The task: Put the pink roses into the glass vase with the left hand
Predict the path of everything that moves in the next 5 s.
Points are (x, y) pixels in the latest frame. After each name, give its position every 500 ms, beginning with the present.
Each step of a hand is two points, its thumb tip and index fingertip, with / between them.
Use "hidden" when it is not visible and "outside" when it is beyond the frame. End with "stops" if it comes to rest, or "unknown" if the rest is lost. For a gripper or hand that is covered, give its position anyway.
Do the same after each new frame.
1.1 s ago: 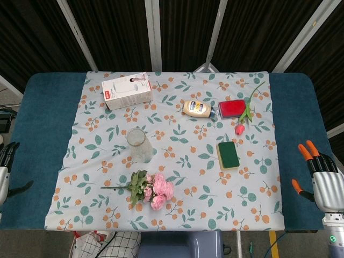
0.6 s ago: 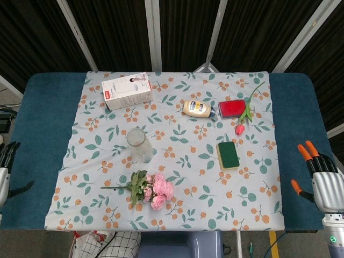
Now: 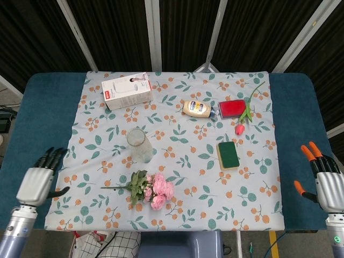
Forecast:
pink rose bouquet: (147, 189) (147, 189) (147, 189) (147, 189) (147, 190) (145, 191) (151, 191) (159, 178) (163, 152) (164, 124) (162, 113)
left robot hand: (69, 188)/(67, 149) (117, 203)/(126, 167) (141, 209)/(153, 174) (147, 204)/(158, 172) (150, 203)/(161, 176) (149, 201)/(158, 178) (154, 199)/(162, 177) (156, 188)/(168, 160) (153, 163)/(170, 131) (152, 137)/(169, 102) (151, 126)/(166, 91)

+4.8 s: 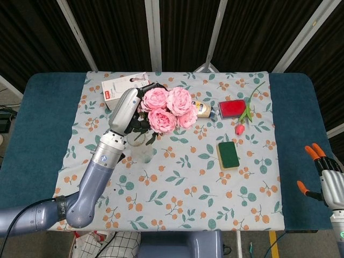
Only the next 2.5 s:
pink rose bouquet: (162, 113) (162, 114) (159, 115) (157, 122) (156, 121) (159, 127)
left robot hand: (151, 126)/(167, 90) (151, 126)/(166, 92) (148, 127)/(162, 94) (141, 134)/(158, 96) (129, 142)/(132, 103) (80, 160)/(73, 125)

